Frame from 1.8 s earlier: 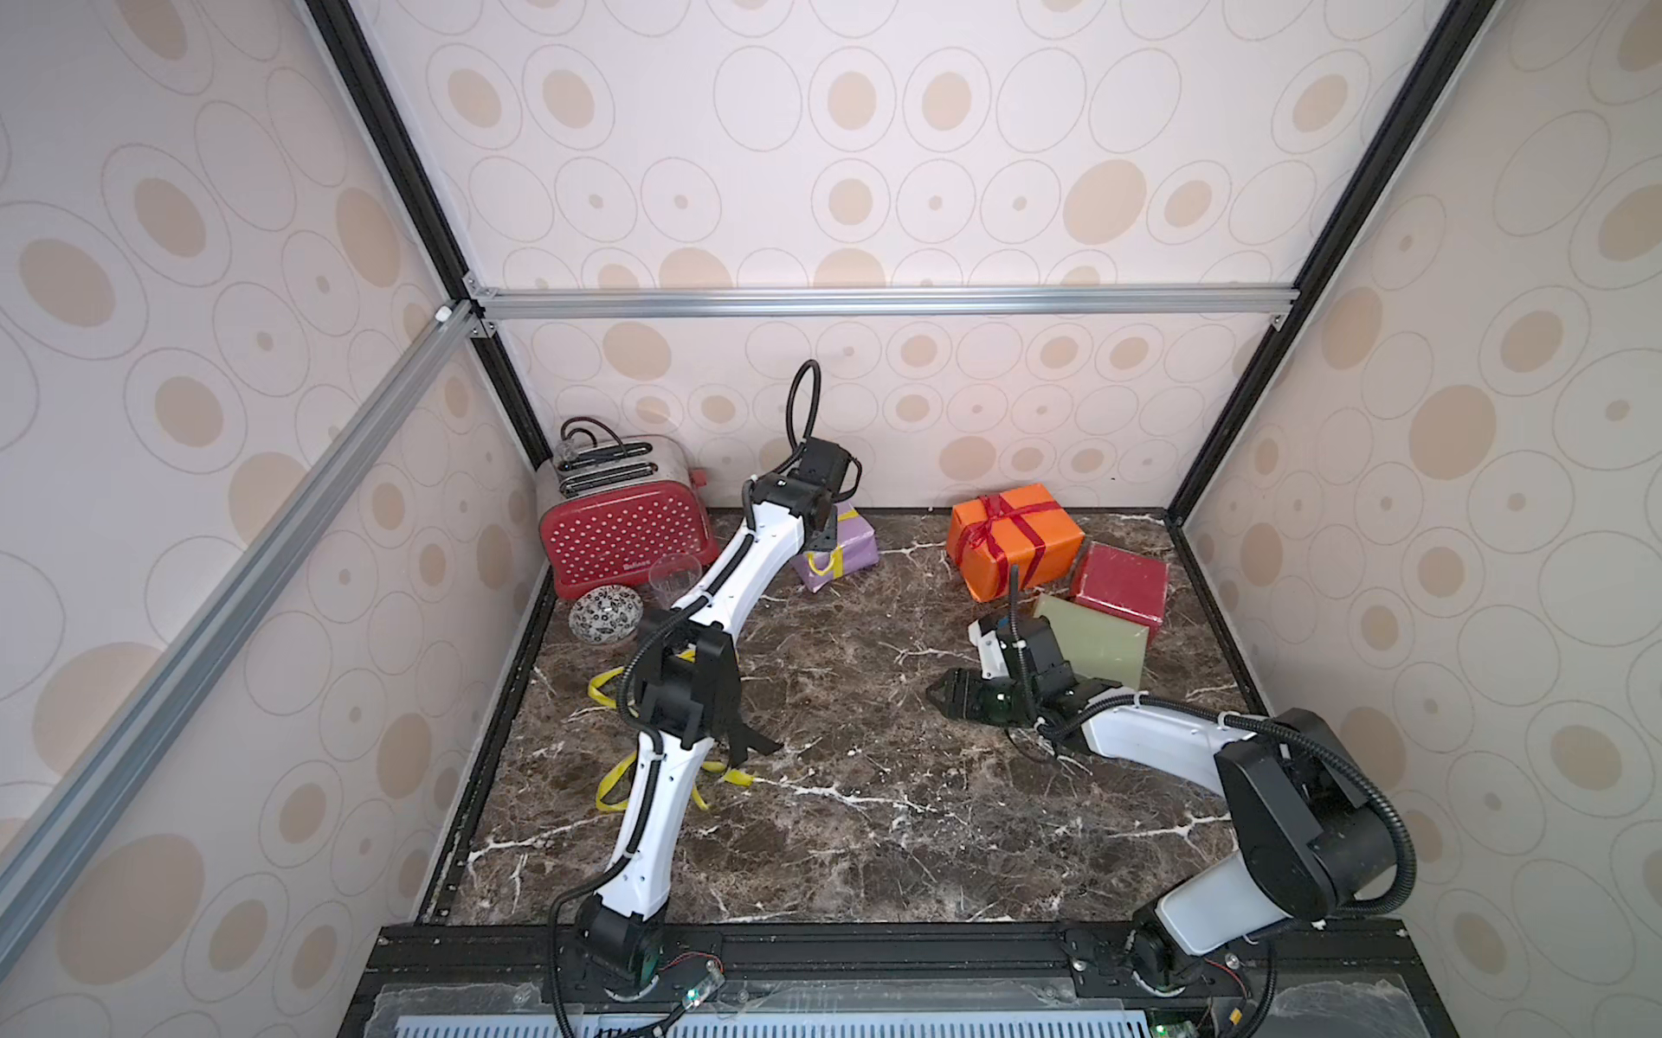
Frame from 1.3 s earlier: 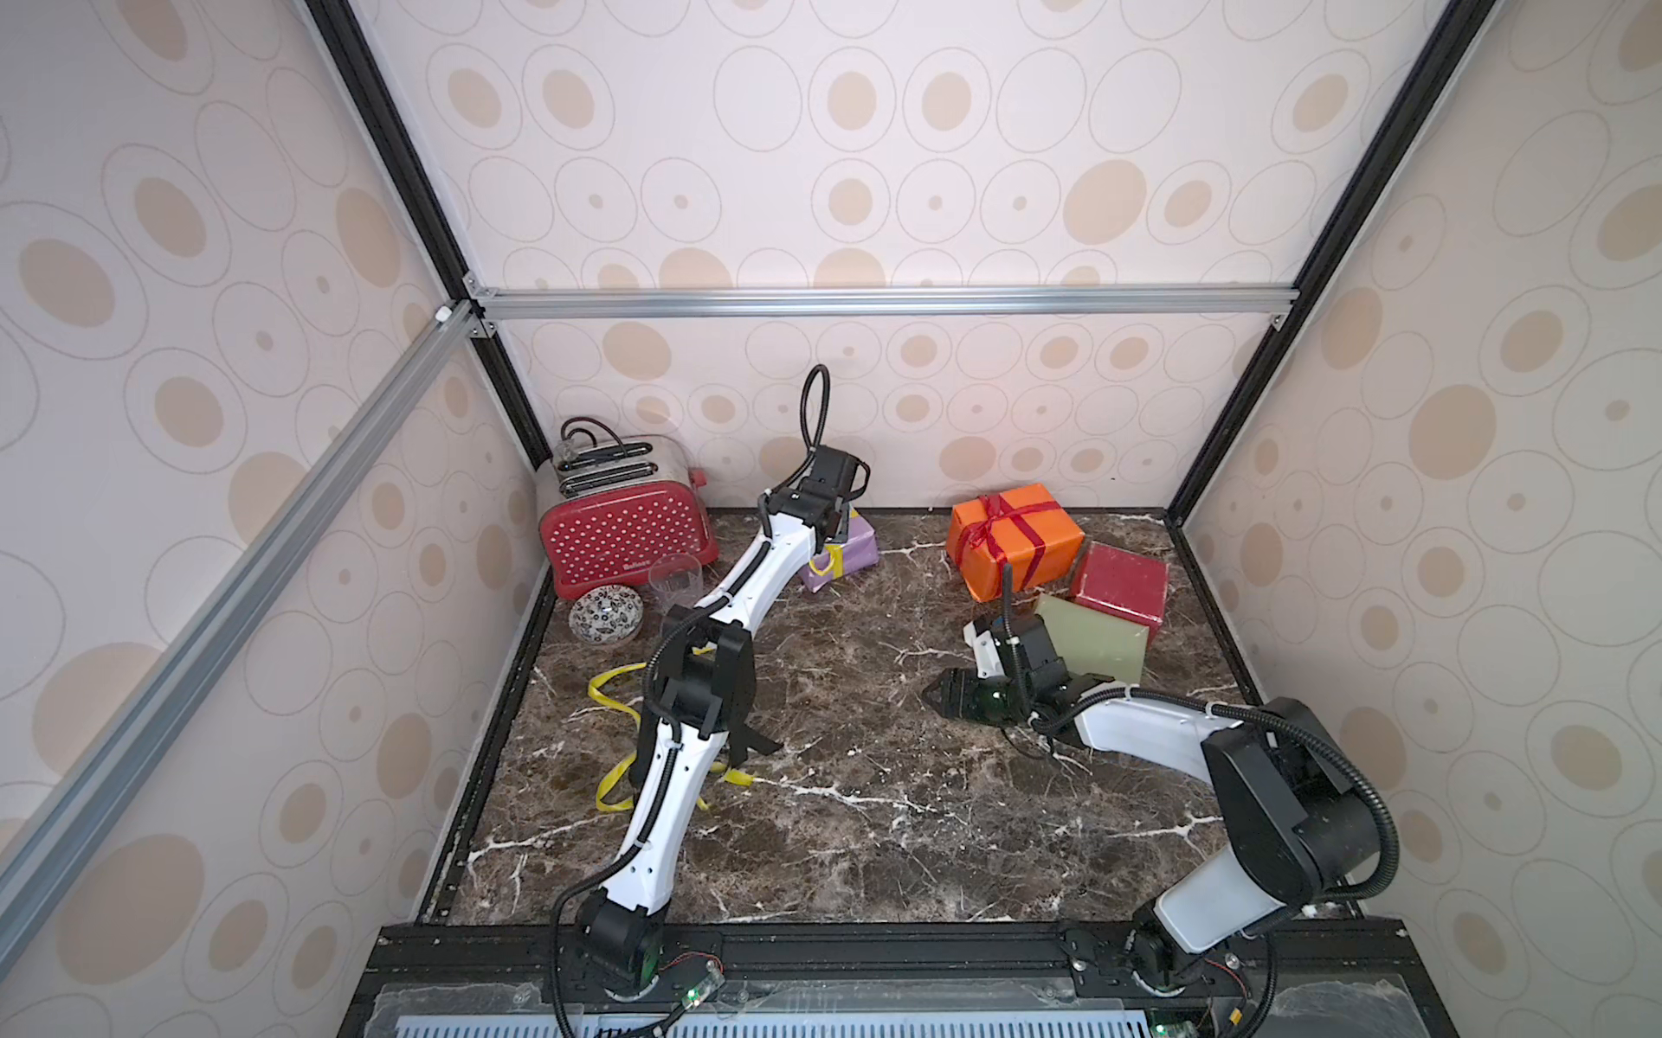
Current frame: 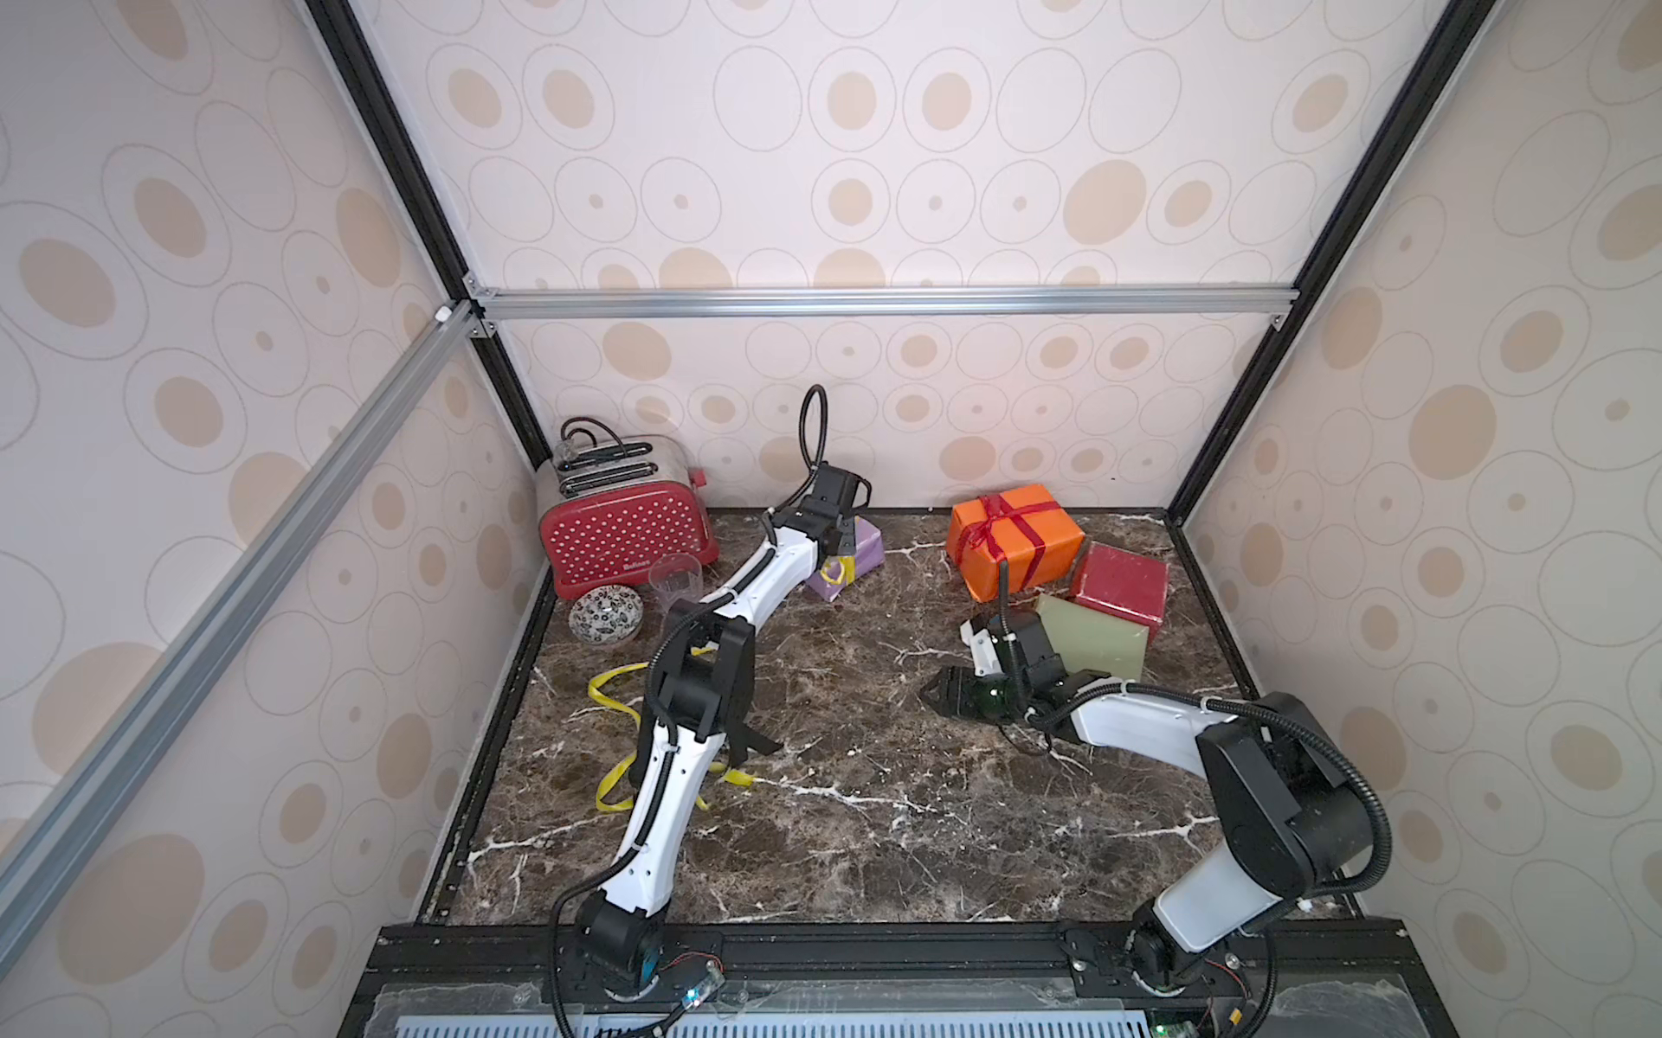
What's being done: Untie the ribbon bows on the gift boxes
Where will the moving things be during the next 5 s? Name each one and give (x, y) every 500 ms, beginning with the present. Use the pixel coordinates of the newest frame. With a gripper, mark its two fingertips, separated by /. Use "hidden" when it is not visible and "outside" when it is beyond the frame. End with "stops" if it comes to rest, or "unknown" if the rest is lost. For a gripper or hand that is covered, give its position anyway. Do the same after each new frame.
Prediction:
purple gift box: (841, 558) (862, 629) (882, 701) (891, 724) (893, 716) (895, 708) stops
yellow ribbon: (839, 566) (863, 637) (886, 708) (897, 731) (898, 722) (900, 711) stops
robot's left gripper: (828, 534)/(828, 534) (876, 599)/(876, 599) (899, 671)/(899, 671) (890, 690)/(895, 690) (885, 660)/(950, 658) (878, 663)/(925, 671) (874, 751)/(898, 751) (888, 733)/(910, 730) (894, 723)/(928, 715) (898, 725)/(922, 720) (901, 727)/(903, 727)

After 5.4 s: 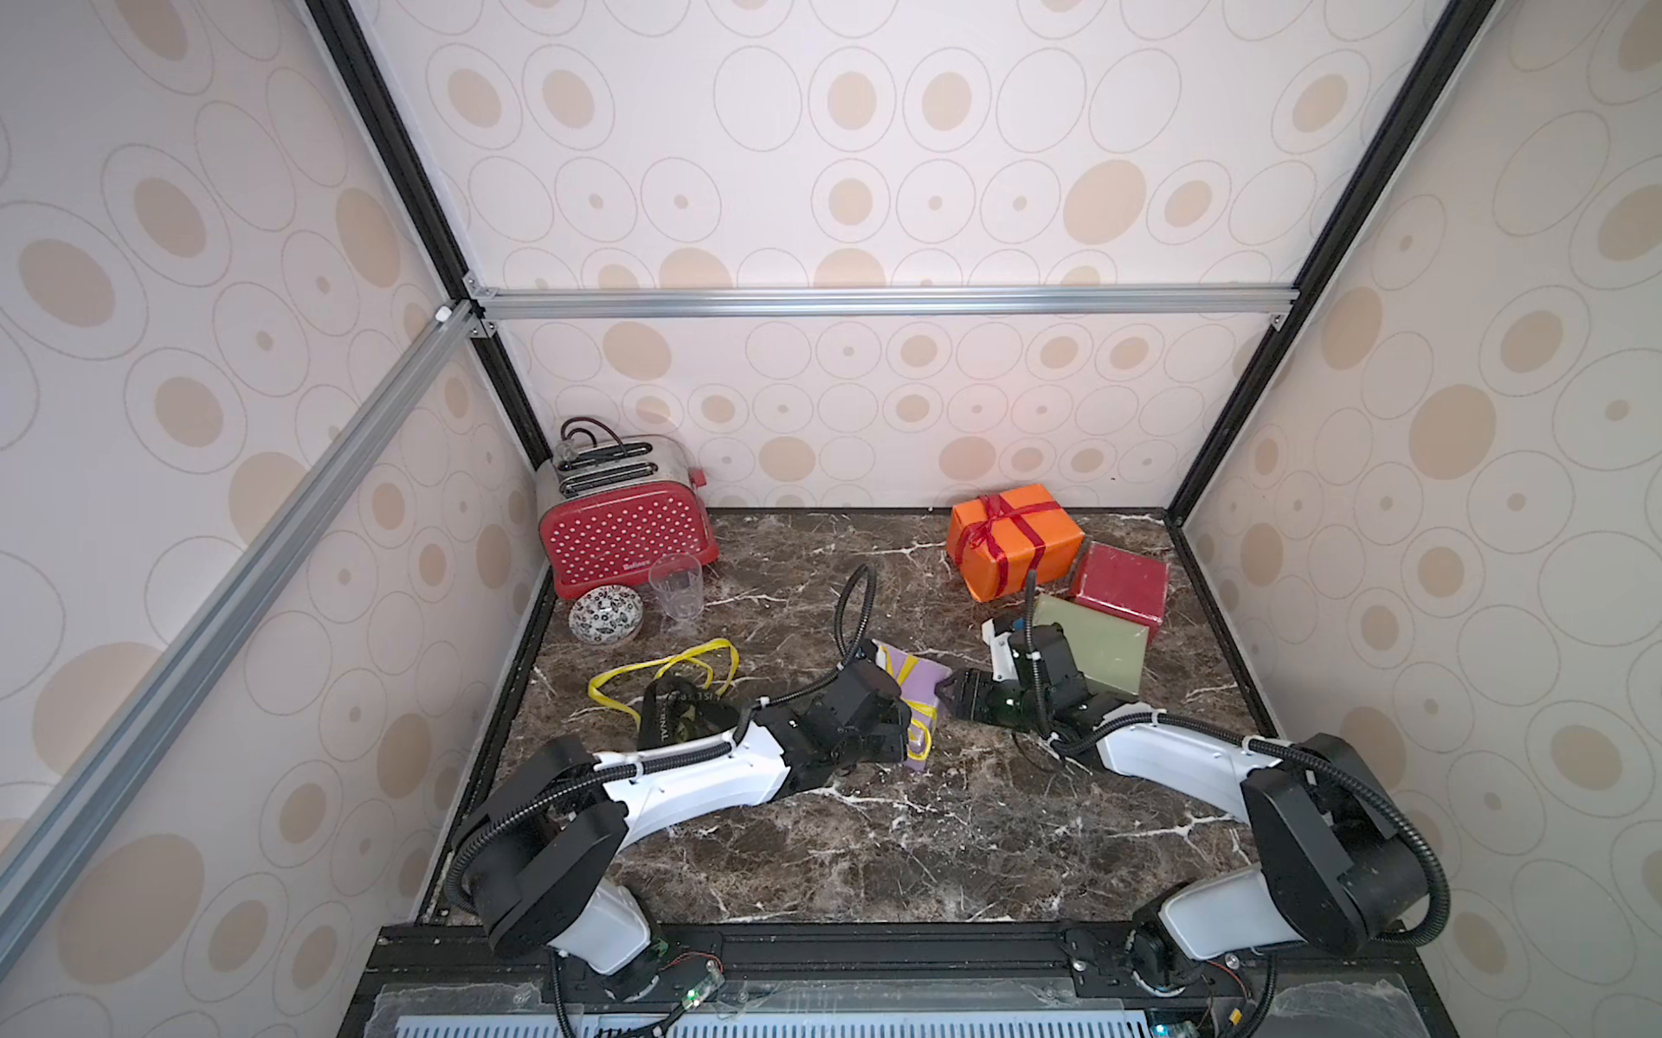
robot's left gripper: (902, 727)/(902, 727) (906, 726)/(918, 726) (900, 736)/(926, 743) (902, 732)/(927, 740) (904, 731)/(923, 737) (901, 725)/(910, 728) (905, 719)/(905, 719) (894, 716)/(894, 716) (887, 697)/(887, 697) (885, 665)/(886, 665) (859, 622)/(859, 622)
robot's right gripper: (937, 688)/(967, 694) (937, 688)/(967, 694) (937, 688)/(966, 693) (936, 687)/(966, 693) (936, 687)/(966, 693) (936, 687)/(965, 693) (934, 688)/(964, 693) (923, 688)/(948, 692) (909, 693)/(923, 695) stops

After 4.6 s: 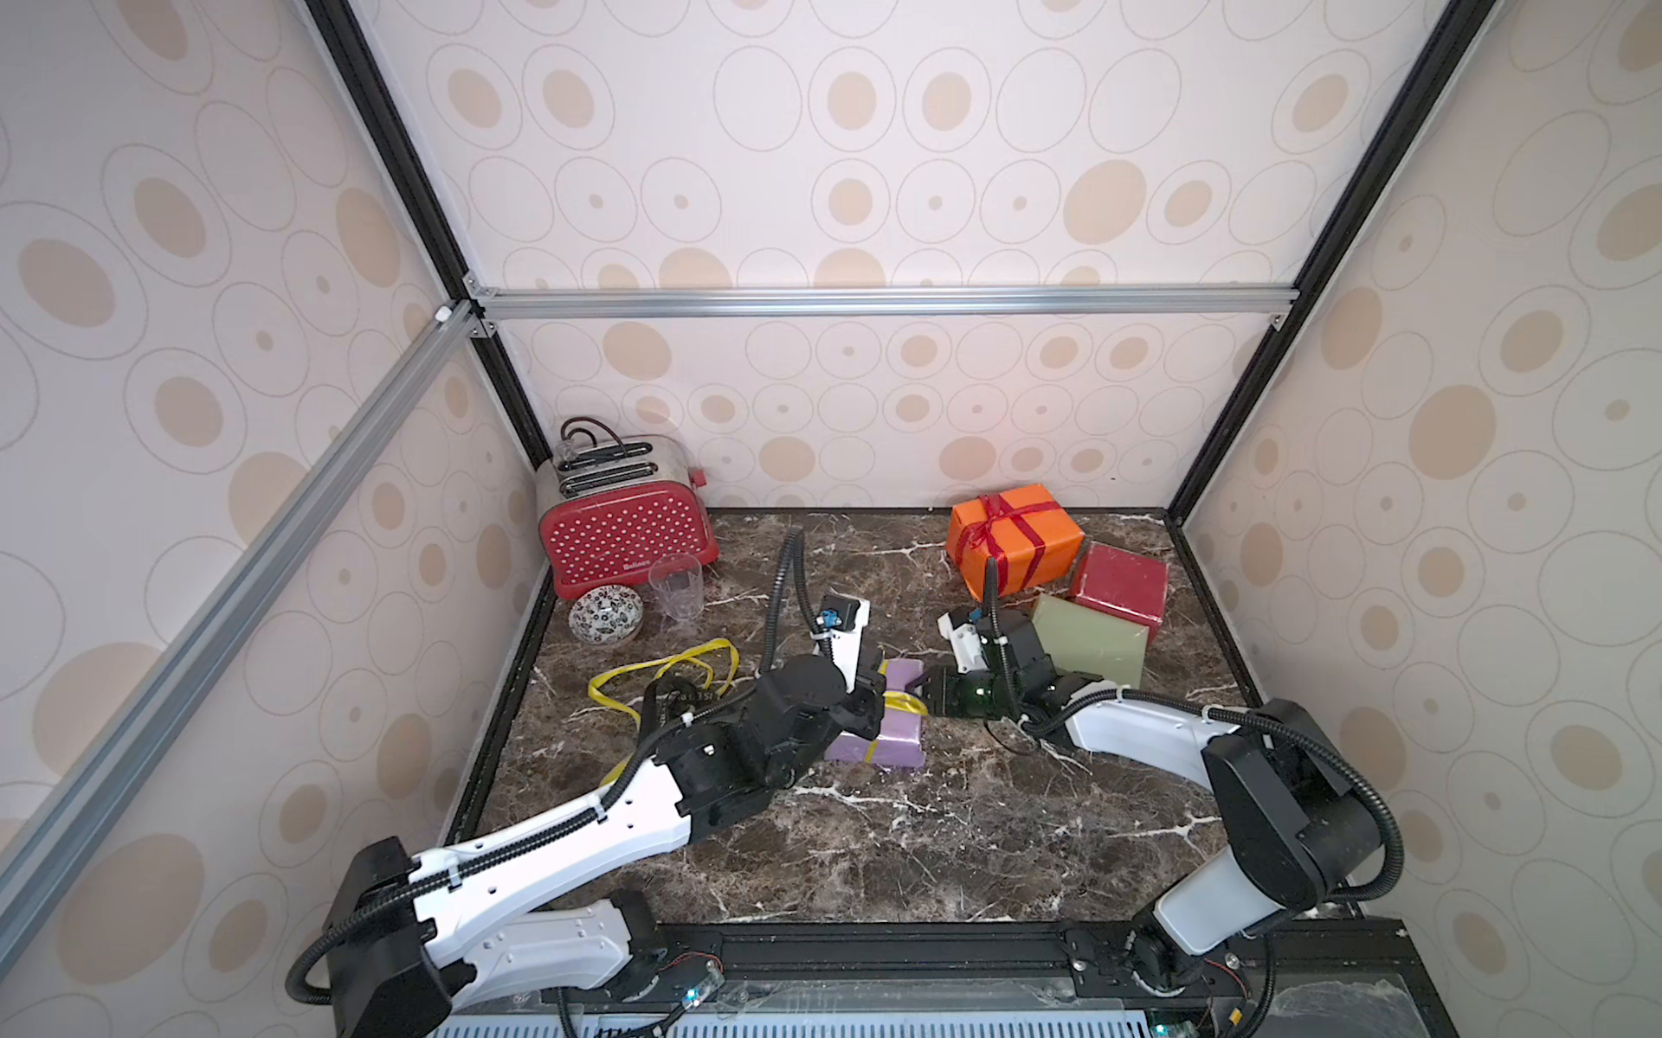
robot's left gripper: (883, 655)/(883, 656) (851, 616)/(851, 616) (831, 607)/(831, 608) (790, 615)/(823, 612) (840, 667)/(892, 671) (849, 711)/(888, 716) (850, 718)/(879, 721) (861, 715)/(861, 715) (843, 685)/(843, 685) (755, 669)/(790, 663) (818, 655)/(857, 652)

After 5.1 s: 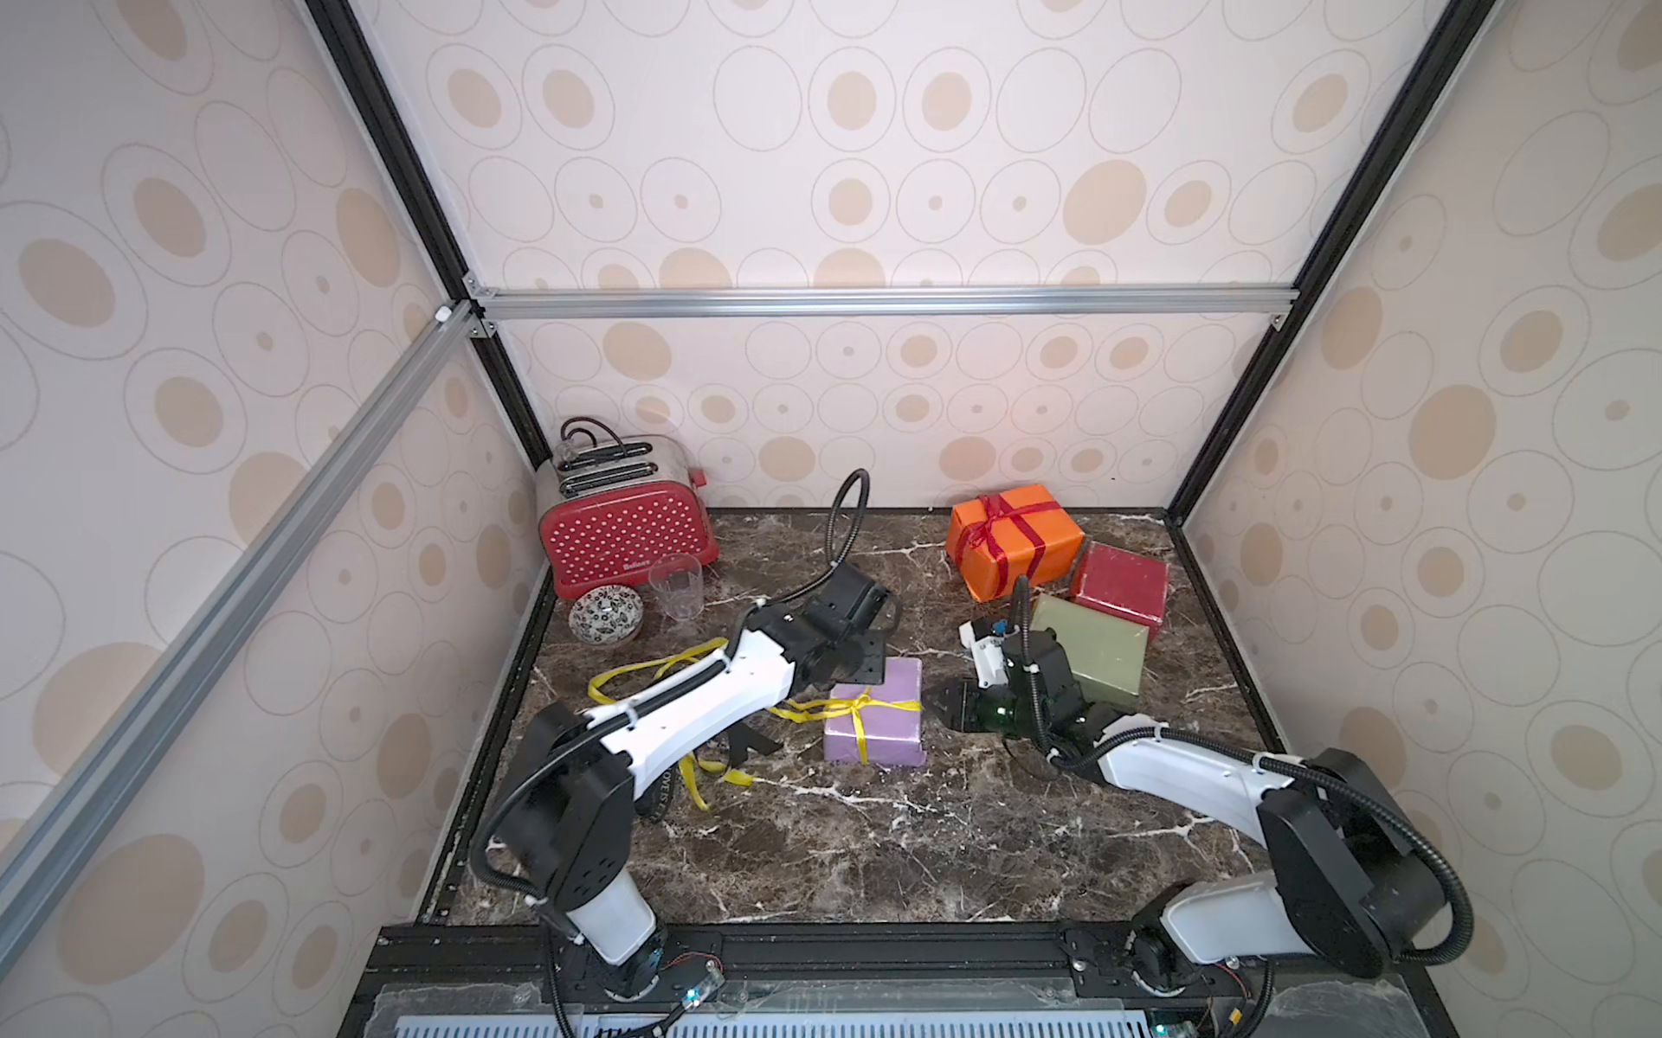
robot's left gripper: (847, 660)/(882, 659) (877, 669)/(905, 675) (874, 676)/(891, 680) (882, 672)/(882, 672) (885, 637)/(885, 637) (885, 612)/(885, 612) (884, 599)/(884, 599) (861, 589)/(862, 589) (863, 625)/(876, 623) (873, 682)/(903, 681) (876, 693)/(898, 690)
robot's right gripper: (922, 695)/(937, 696) (935, 686)/(949, 686) (940, 682)/(954, 682) (941, 684)/(956, 684) (895, 711)/(909, 709) (840, 722)/(854, 717) (832, 736)/(838, 732) (862, 755)/(862, 755) (897, 782)/(897, 782) stops

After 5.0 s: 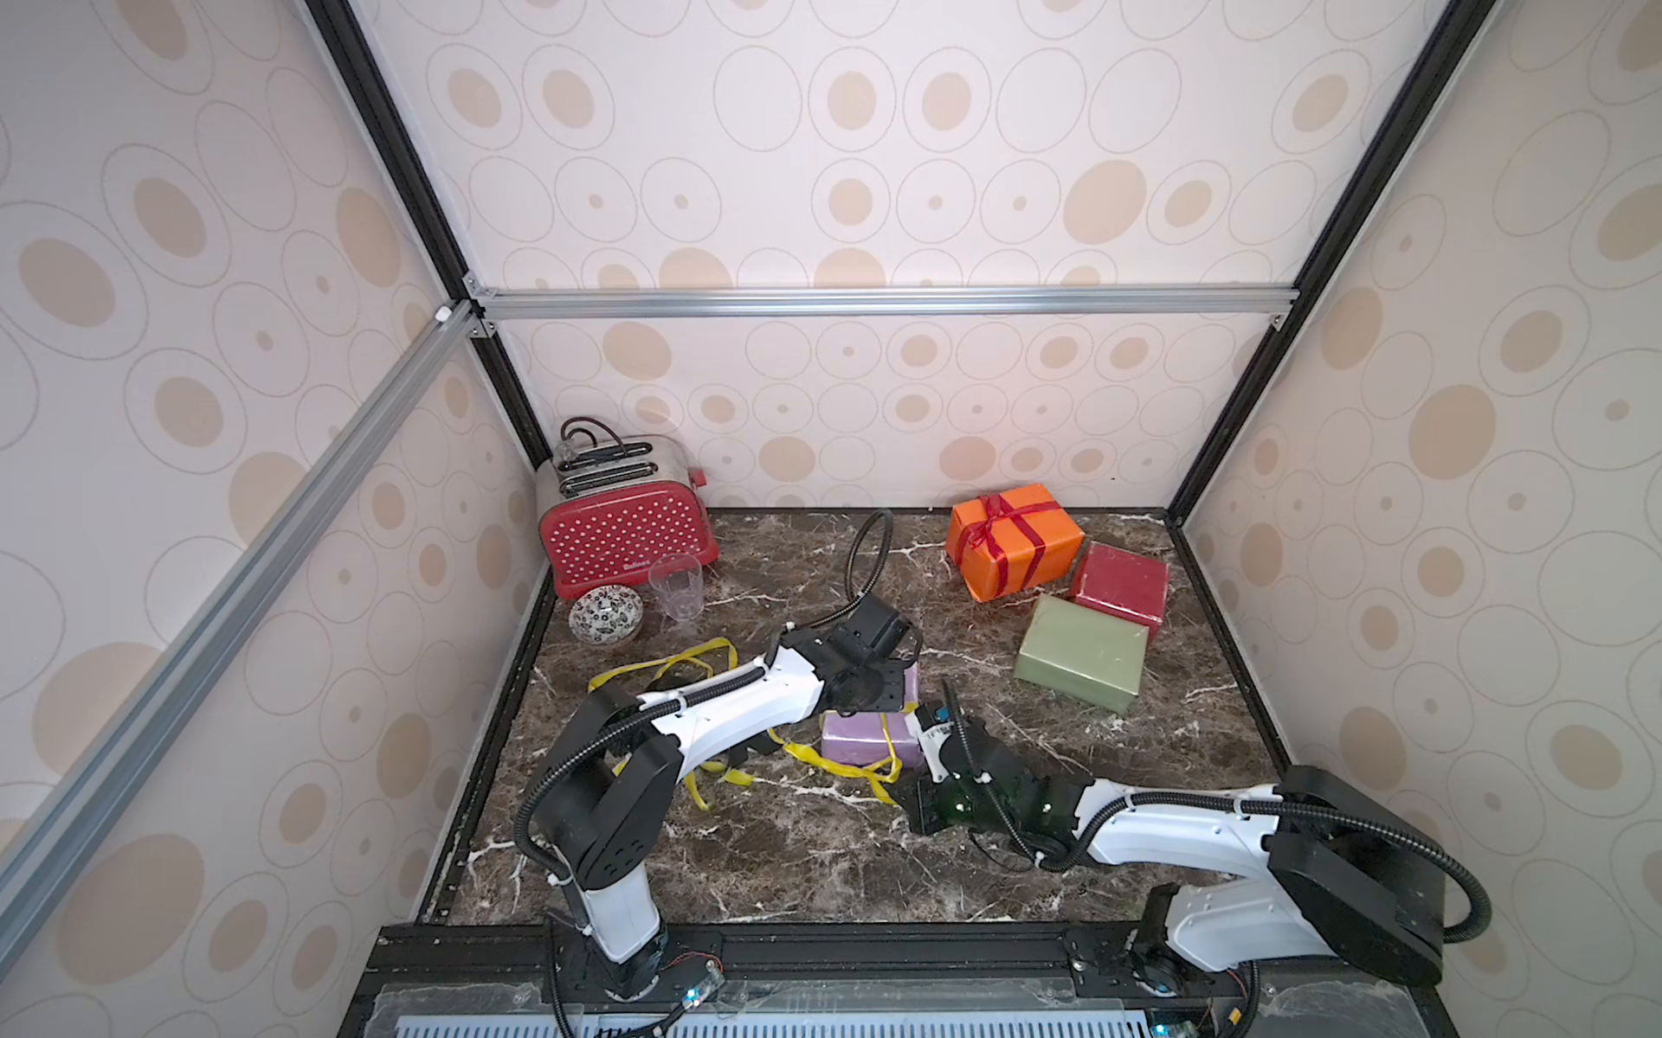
robot's left gripper: (875, 693)/(897, 690) (889, 682)/(890, 682) (890, 640)/(890, 640) (860, 602)/(860, 602) (821, 607)/(826, 605) (789, 615)/(836, 590) (787, 607)/(843, 583) (851, 670)/(904, 661) (836, 701)/(879, 688) (862, 686)/(864, 685) (846, 629)/(846, 629)
robot's right gripper: (890, 789)/(892, 789) (887, 790)/(892, 789) (888, 795)/(893, 793) (907, 800)/(908, 800) (938, 786)/(939, 786) (937, 785)/(939, 785) stops

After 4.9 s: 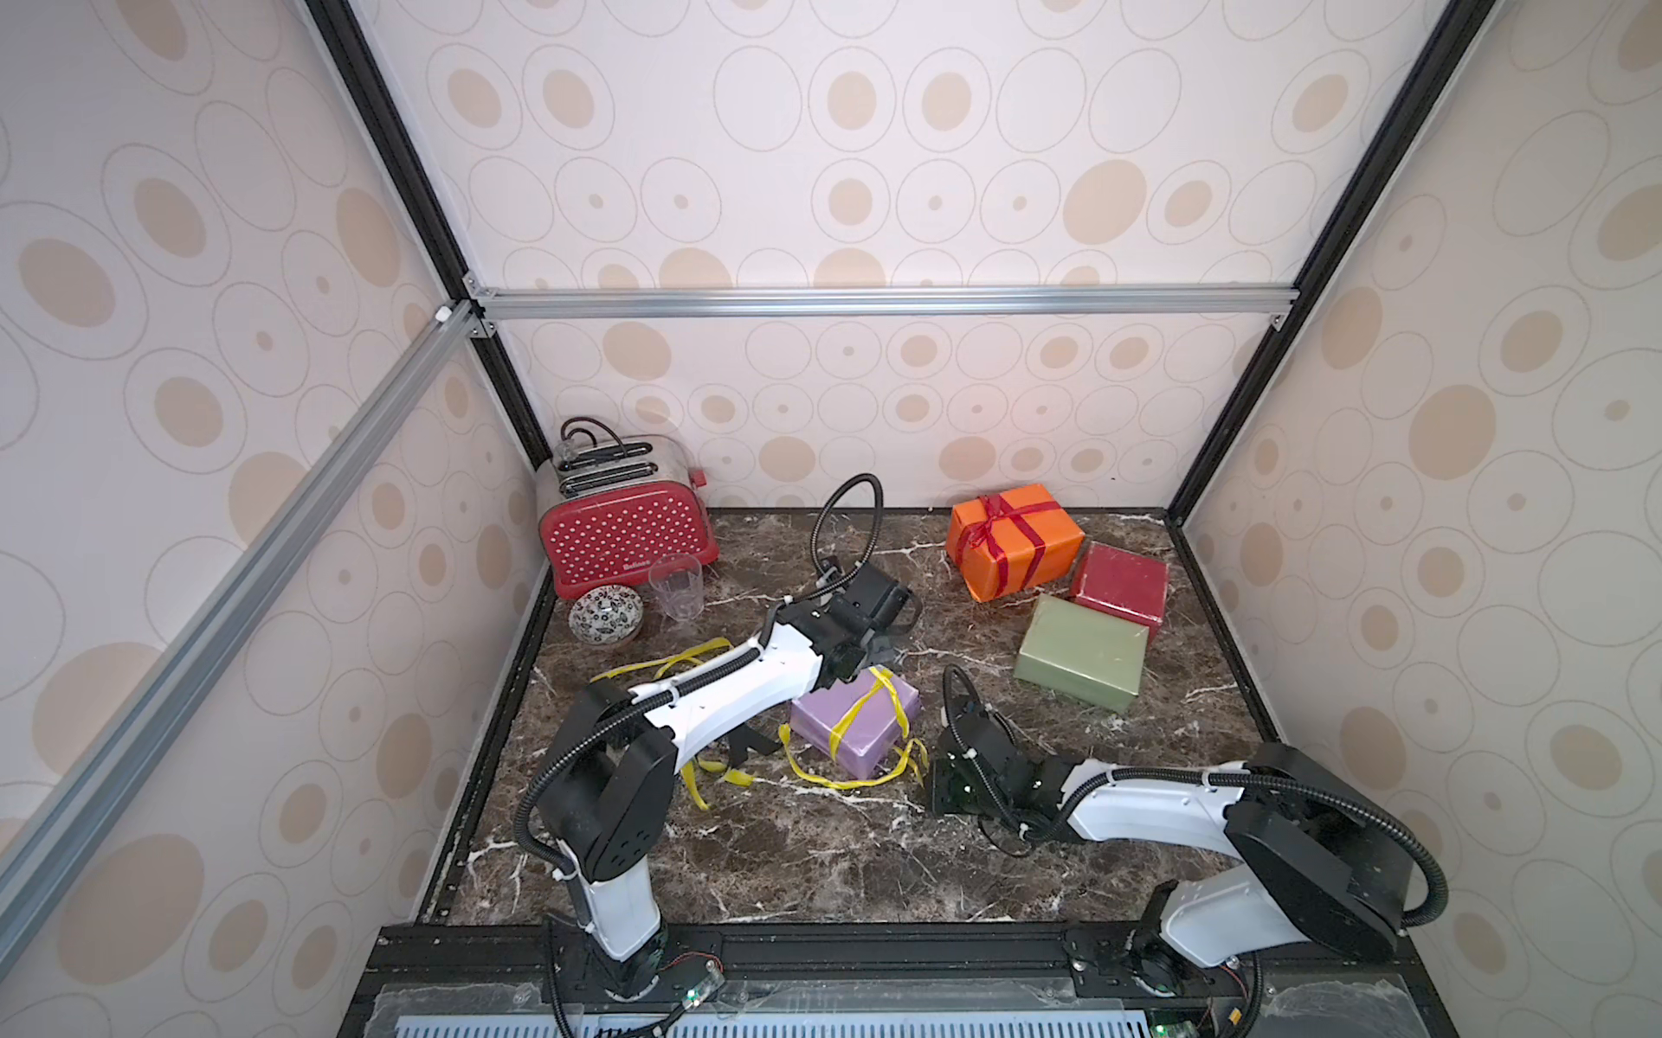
purple gift box: (854, 708) (854, 708) (854, 708) (854, 708) (854, 708) (858, 708) (865, 708) (878, 700) (888, 688) stops
yellow ribbon: (860, 716) (852, 711) (852, 713) (856, 723) (857, 727) (859, 730) (862, 734) (870, 728) (875, 714) (873, 678) (870, 649)
robot's left gripper: (859, 642)/(859, 642) (779, 596)/(812, 573) (824, 624)/(870, 612) (856, 697)/(898, 704) (853, 699)/(876, 705) (880, 702)/(882, 702) (890, 695)/(890, 695) (899, 667)/(899, 667) (909, 627)/(909, 627) (903, 522)/(903, 522) (891, 440)/(891, 440)
robot's right gripper: (926, 780)/(927, 781) (925, 780)/(927, 780) (927, 777)/(949, 778) (966, 704)/(996, 707) (996, 692)/(1023, 694) (1001, 685)/(1028, 688) (1004, 682)/(1029, 686) (1001, 686)/(1025, 689) stops

